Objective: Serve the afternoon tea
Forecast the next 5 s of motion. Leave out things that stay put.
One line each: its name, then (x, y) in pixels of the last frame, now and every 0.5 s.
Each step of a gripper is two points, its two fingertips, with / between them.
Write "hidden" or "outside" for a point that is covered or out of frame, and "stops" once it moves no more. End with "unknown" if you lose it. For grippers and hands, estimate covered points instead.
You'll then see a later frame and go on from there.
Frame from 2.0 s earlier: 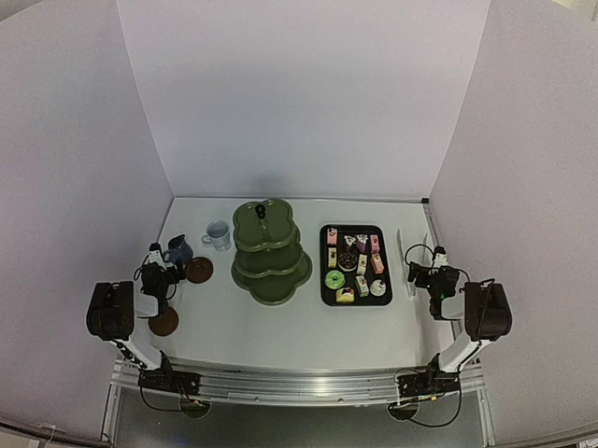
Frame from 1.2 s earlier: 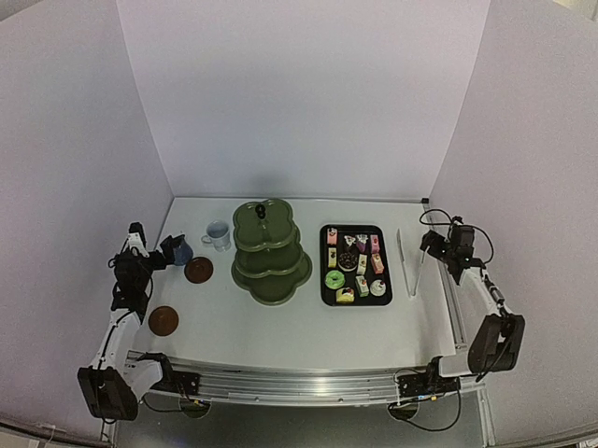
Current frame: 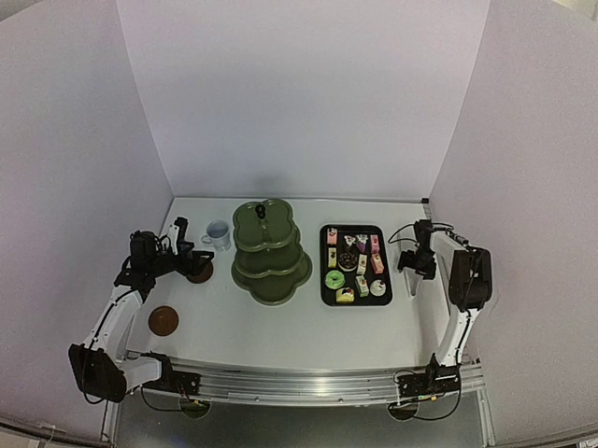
white serving tongs: (412, 262) (417, 261) (417, 262) (417, 238) (395, 242) (391, 264) (390, 275) (390, 277) (383, 267) (349, 271) (329, 276)
salmon pink cake slice: (377, 263) (377, 263) (377, 263) (377, 263) (377, 263) (377, 263) (377, 263) (377, 264) (365, 250) (326, 253) (303, 259)
left gripper: (213, 253)/(206, 261) (213, 252)/(206, 261) (213, 251)/(206, 261) (213, 250)/(206, 260) (214, 249)/(207, 260) (215, 252)/(207, 263) (215, 254)/(207, 264) (215, 254)/(207, 264) (211, 255)/(206, 265) (203, 261)/(205, 269) (200, 262)/(206, 270)
right gripper: (400, 270)/(429, 275) (408, 271)/(425, 274) (410, 271)/(423, 273) (412, 246)/(426, 245) (393, 254)/(408, 250) (390, 275)/(404, 270) (389, 286)/(403, 280) (389, 286)/(400, 281) (382, 277)/(392, 271) (350, 280)/(359, 274) (333, 285)/(341, 276)

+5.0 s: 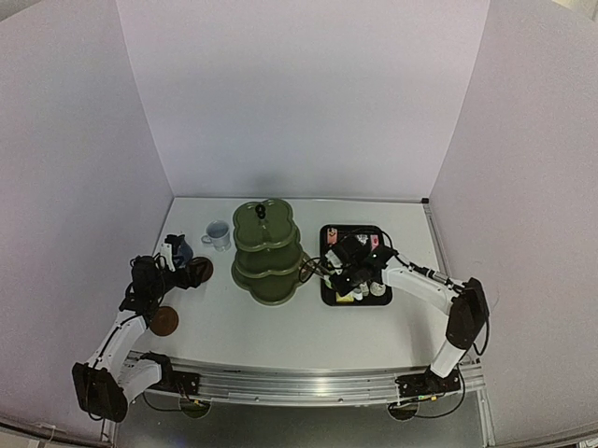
white serving tongs: (330, 276) (324, 274) (321, 273) (320, 272) (321, 272) (332, 274) (350, 274) (375, 273) (374, 278) (374, 279) (377, 273)
right gripper: (334, 285)/(341, 276) (328, 283)/(335, 274) (325, 281)/(332, 272) (323, 281)/(331, 269) (324, 281)/(331, 269) (334, 284)/(343, 273) (350, 284)/(361, 275) (371, 283)/(385, 278) (370, 287)/(384, 282) (371, 287)/(382, 283) (375, 282)/(386, 278)

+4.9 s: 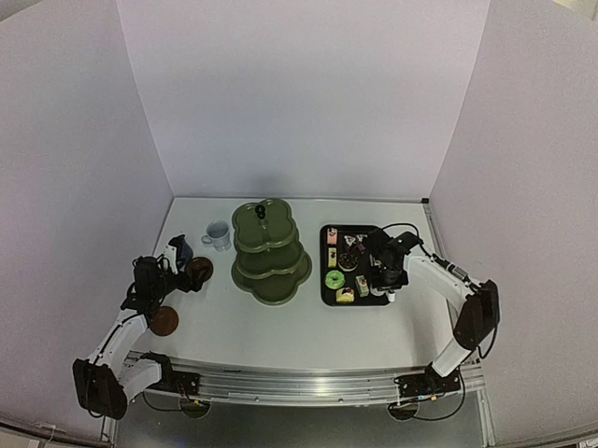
white serving tongs: (380, 275) (363, 265) (331, 290) (308, 294) (302, 293) (305, 292) (326, 286) (362, 272) (381, 261) stops
cream cake slice: (371, 259) (343, 242) (303, 274) (280, 280) stops
left gripper: (199, 266)/(206, 273) (201, 272)/(206, 279) (184, 269)/(193, 272) stops
right gripper: (377, 284)/(389, 280) (363, 275)/(373, 269) (336, 300)/(343, 292) (312, 303)/(319, 295) (307, 302)/(313, 293) (308, 302)/(316, 292) (328, 297)/(337, 287) (361, 283)/(373, 276) (378, 270)/(391, 266) (380, 266)/(394, 262) (378, 269)/(389, 265)

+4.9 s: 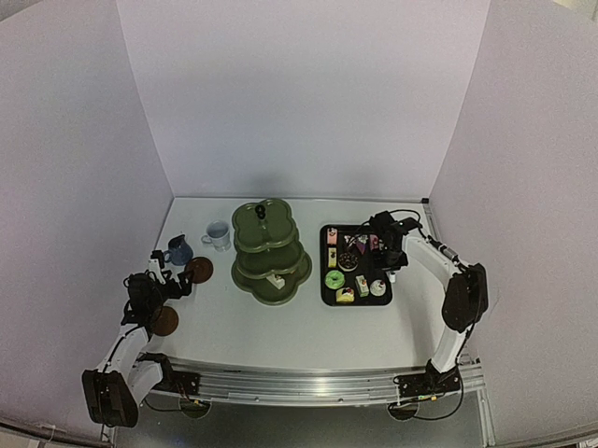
white serving tongs: (383, 259) (364, 269) (335, 300) (298, 310) (281, 302) (279, 300) (286, 300) (299, 301) (312, 302) (339, 301) (371, 299)
bright pink cake slice: (375, 244) (345, 248) (307, 281) (267, 293) (254, 284) (256, 283) stops
right gripper: (380, 267)/(392, 263) (364, 280)/(375, 274) (339, 311)/(347, 303) (302, 320)/(309, 311) (284, 312)/(292, 303) (282, 311)/(291, 300) (289, 311)/(298, 300) (302, 312)/(312, 301) (315, 313)/(325, 302) (340, 312)/(351, 304) (368, 311)/(382, 305)

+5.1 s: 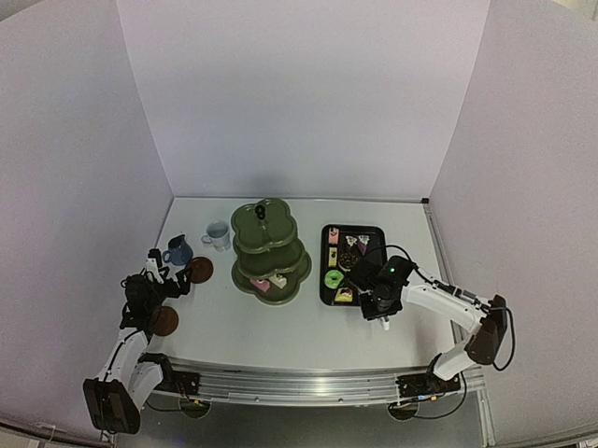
white serving tongs: (372, 300) (373, 301) (372, 302) (369, 260) (357, 248) (334, 249) (324, 252) (320, 252) (317, 254) (318, 251) (323, 253)
green cake slice: hidden hidden (361, 286) (352, 233) (332, 231) (303, 239) hidden hidden hidden hidden hidden
right gripper: (369, 312)/(383, 306) (370, 313)/(384, 307) (370, 312)/(381, 308) (369, 273)/(379, 267) (361, 258)/(369, 249) (340, 257)/(344, 247) (331, 258)/(334, 249) (327, 258)/(330, 248) (324, 260)/(327, 249) (324, 260)/(328, 246) (330, 261)/(334, 247)

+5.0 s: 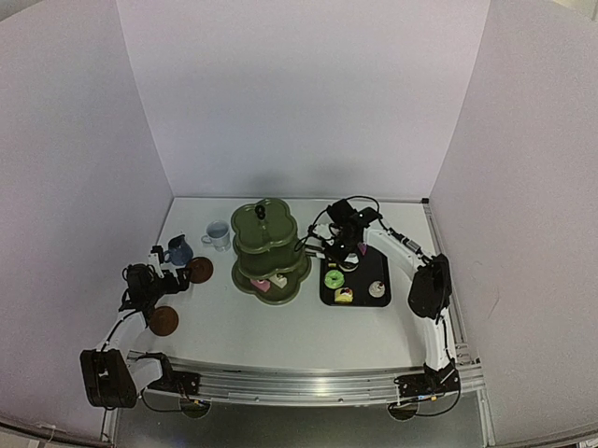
white serving tongs: (322, 253) (336, 249) (350, 246) (348, 250) stops
right gripper: (329, 261)/(333, 247) (340, 258)/(347, 247) (349, 256)/(361, 248) (345, 260)/(358, 254) stops

